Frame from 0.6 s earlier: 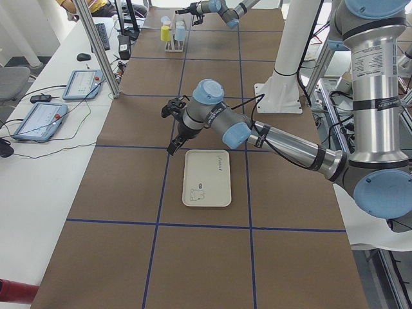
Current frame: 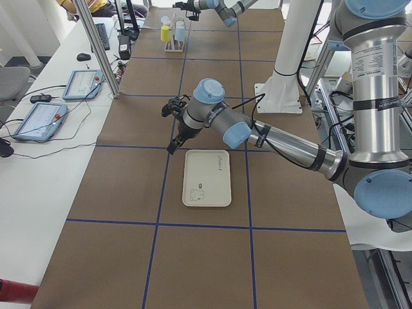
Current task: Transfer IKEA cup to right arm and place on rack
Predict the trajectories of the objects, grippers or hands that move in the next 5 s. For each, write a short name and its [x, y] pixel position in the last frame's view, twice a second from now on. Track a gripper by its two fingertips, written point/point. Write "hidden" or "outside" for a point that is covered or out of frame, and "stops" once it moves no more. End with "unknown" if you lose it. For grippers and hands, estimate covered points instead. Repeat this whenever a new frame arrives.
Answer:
robot's left gripper: [171, 153]/[185, 139] [171, 153]/[185, 139] [171, 153]/[185, 140] [171, 154]/[185, 140] [173, 164]/[186, 149] [180, 184]/[189, 167] [182, 216]/[192, 195] [208, 241]/[214, 217] [220, 240]/[225, 217] [211, 235]/[218, 212] [209, 234]/[216, 211]
robot's right gripper: [181, 9]/[173, 7] [184, 3]/outside outside [200, 0]/outside [210, 1]/outside outside [223, 2]/outside stops

